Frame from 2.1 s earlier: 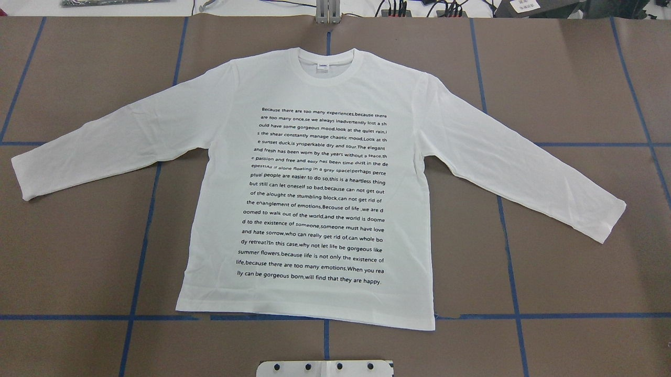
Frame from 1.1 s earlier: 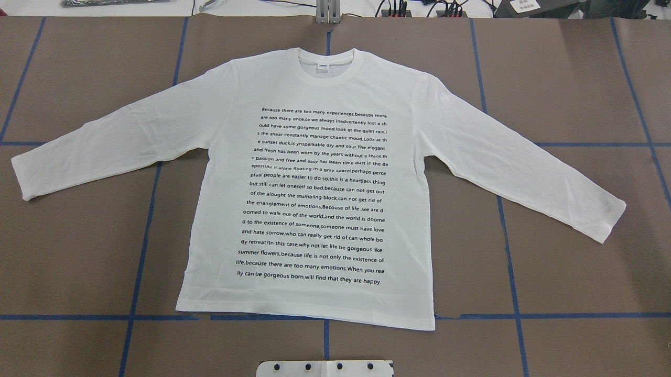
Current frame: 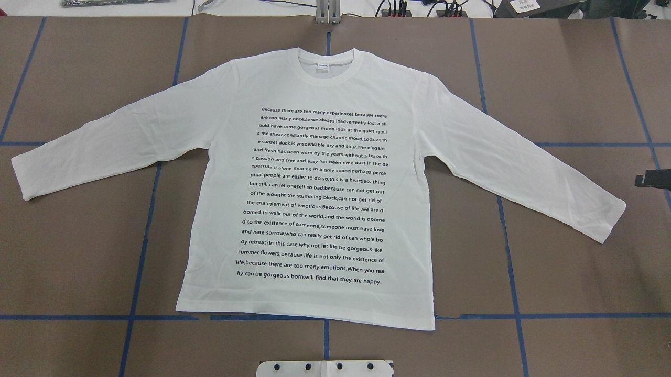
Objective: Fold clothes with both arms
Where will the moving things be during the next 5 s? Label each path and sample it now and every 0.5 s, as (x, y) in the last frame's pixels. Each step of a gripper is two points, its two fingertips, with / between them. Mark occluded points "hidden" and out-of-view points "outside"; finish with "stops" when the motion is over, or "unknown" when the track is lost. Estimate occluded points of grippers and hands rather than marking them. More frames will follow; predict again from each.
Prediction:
white long-sleeve printed shirt: (318, 183) (318, 183) (318, 183) (318, 183) (318, 183) (317, 183) (317, 182) (312, 180) (301, 179) (293, 181) (290, 183)
robot's right gripper: (641, 180)/outside (589, 207)/(622, 216) (593, 216)/(619, 224) (596, 221)/(622, 229) (596, 225)/(619, 232) (598, 229)/(607, 231) (598, 211)/(599, 211) (555, 124)/(556, 125) (449, 52)/(450, 52) (328, 35)/(329, 35) (265, 79)/(266, 79)

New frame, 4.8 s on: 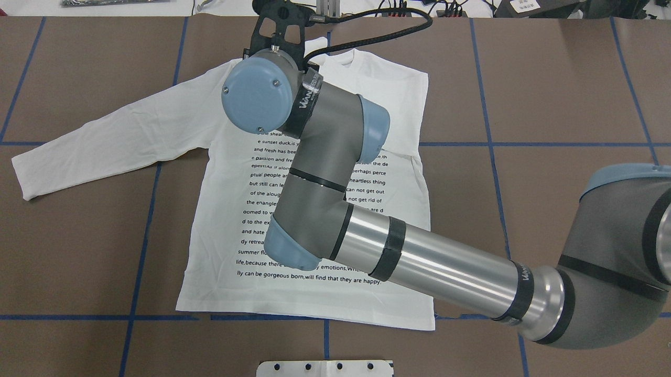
robot's left gripper: outside outside outside outside outside outside outside outside/(29, 188) (4, 184)/(35, 195) (18, 183)/(42, 192) (23, 186)/(45, 195)
robot's right gripper: (287, 57)/(288, 57) (248, 107)/(249, 107) (227, 132)/(237, 133) (229, 115)/(268, 124) (311, 62)/(353, 72) (478, 51)/(523, 52) (600, 88)/(648, 83) (618, 97)/(666, 92) stops

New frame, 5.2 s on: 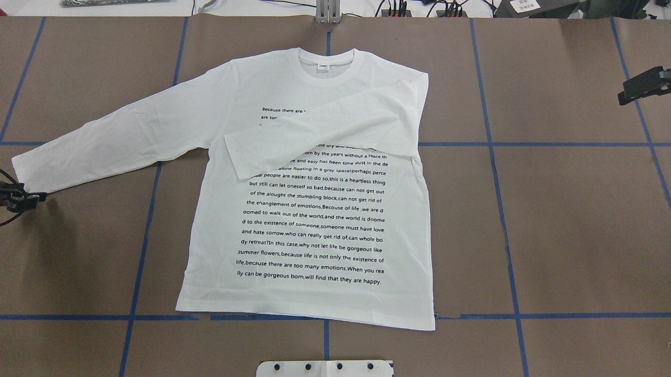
white long-sleeve printed shirt: (289, 185) (289, 185) (291, 185) (298, 186) (305, 188) (312, 190) stops
robot's left gripper: (24, 188)/(45, 197) (34, 193)/(38, 195) (45, 185)/(46, 185) (95, 155)/(96, 155) (204, 95)/(204, 95) (312, 85)/(312, 85) (354, 136)/(355, 135) (351, 157)/(376, 158) (289, 120)/(326, 133) (187, 66)/(219, 89) (132, 54)/(160, 83)
robot's right gripper: (621, 100)/(670, 95) (621, 100)/(670, 95) (621, 100)/(669, 95) (621, 100)/(669, 95) (621, 100)/(670, 95) (621, 100)/(670, 95) (621, 99)/(669, 94) (611, 96)/(660, 92) (511, 95)/(557, 94) (413, 108)/(455, 110) (335, 125)/(374, 129)

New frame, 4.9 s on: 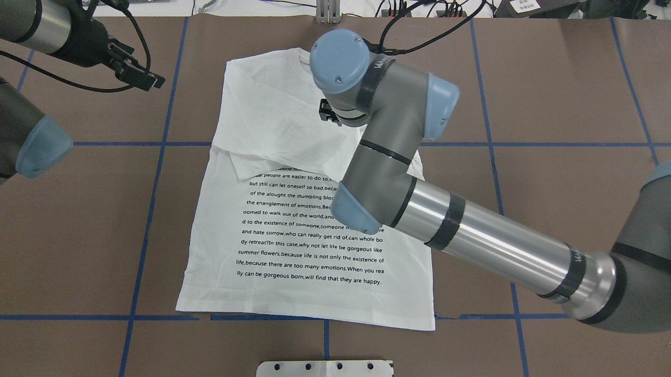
robot's right gripper: (344, 122)/(384, 127) (312, 145)/(346, 149) (315, 157)/(336, 159) (318, 165)/(337, 166) (316, 166)/(335, 167) (316, 166)/(333, 166) (325, 166)/(327, 166) (332, 157)/(333, 157) (376, 147)/(376, 147) (402, 153)/(402, 153) (410, 153)/(410, 153)

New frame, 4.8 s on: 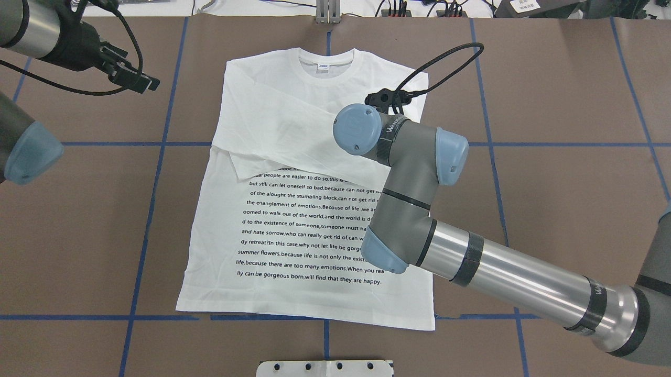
robot's left gripper: (127, 58)/(157, 85) (125, 61)/(155, 87) (114, 112)/(149, 132) (132, 192)/(169, 204) (161, 265)/(199, 269) (168, 287)/(199, 289) (173, 290)/(196, 292) (177, 296)/(198, 298) (181, 300)/(197, 301) (191, 301)/(192, 301) (202, 299)/(202, 299)
robot's right gripper: (407, 154)/(408, 154) (403, 147)/(413, 147) (403, 168)/(444, 170) (404, 220)/(447, 229) (407, 243)/(450, 252) (407, 244)/(451, 253) (408, 244)/(451, 253) (408, 244)/(451, 253) (408, 245)/(452, 253) (408, 246)/(451, 255) (409, 269)/(450, 279)

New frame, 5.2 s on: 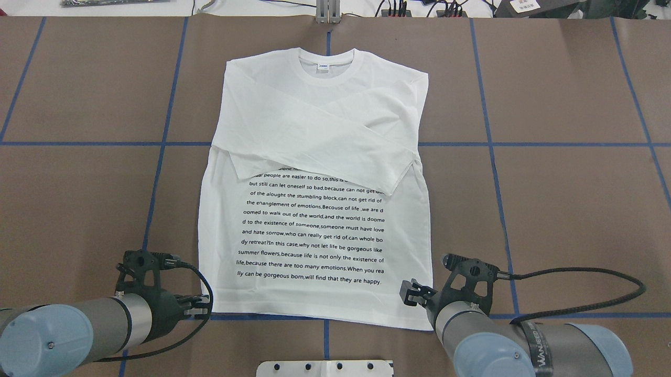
white long-sleeve printed shirt: (318, 191) (318, 191) (318, 191) (319, 191) (321, 194) (323, 197) (328, 226) (328, 241) (326, 201) (325, 182) (324, 171)
robot's left gripper: (207, 299)/(207, 299) (211, 298)/(211, 298) (211, 298)/(211, 298) (209, 297)/(210, 297) (208, 297)/(209, 297) (211, 298)/(212, 298) (196, 324)/(197, 324) (188, 313)/(189, 313) (193, 203)/(194, 203) (194, 122)/(195, 122) (210, 99)/(211, 99)
robot's right gripper: (412, 283)/(451, 293) (418, 301)/(446, 307) (417, 309)/(443, 314) (419, 313)/(438, 317) (420, 315)/(432, 317) (432, 309)/(433, 309) (480, 323)/(481, 323) (493, 304)/(494, 305) (483, 227)/(485, 228) (461, 144)/(462, 144) (433, 107)/(434, 107)

